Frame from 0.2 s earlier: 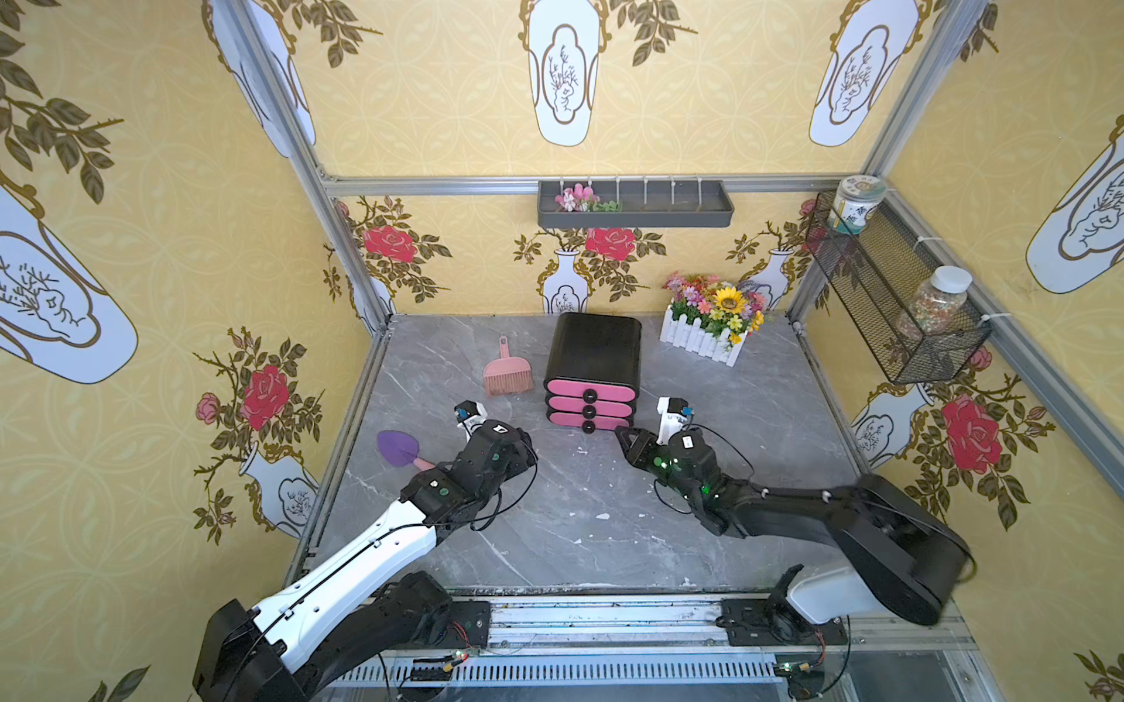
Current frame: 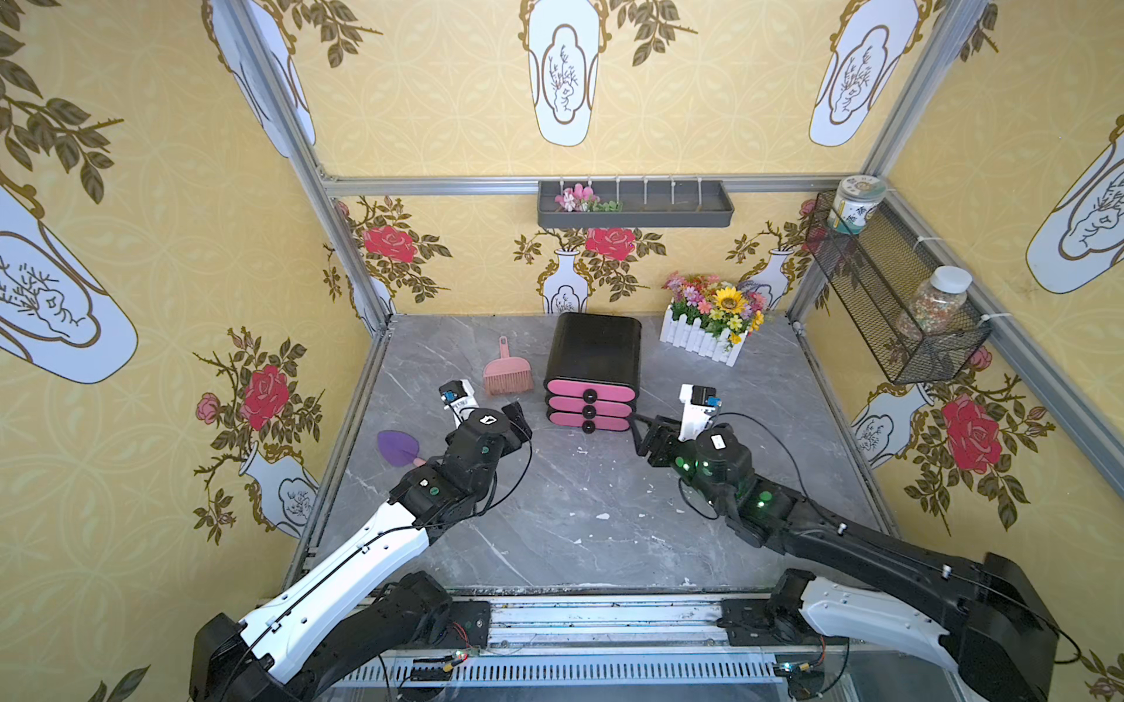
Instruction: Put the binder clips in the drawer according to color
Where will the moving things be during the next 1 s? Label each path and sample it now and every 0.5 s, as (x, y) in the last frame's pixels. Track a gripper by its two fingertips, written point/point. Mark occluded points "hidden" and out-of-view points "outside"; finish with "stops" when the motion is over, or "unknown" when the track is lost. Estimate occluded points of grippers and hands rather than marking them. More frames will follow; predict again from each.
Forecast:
robot's left gripper: (480, 423)/(518, 405) (438, 382)/(486, 369) (392, 445)/(434, 422)
robot's right gripper: (630, 416)/(656, 419) (711, 396)/(763, 398) (732, 437)/(778, 442)

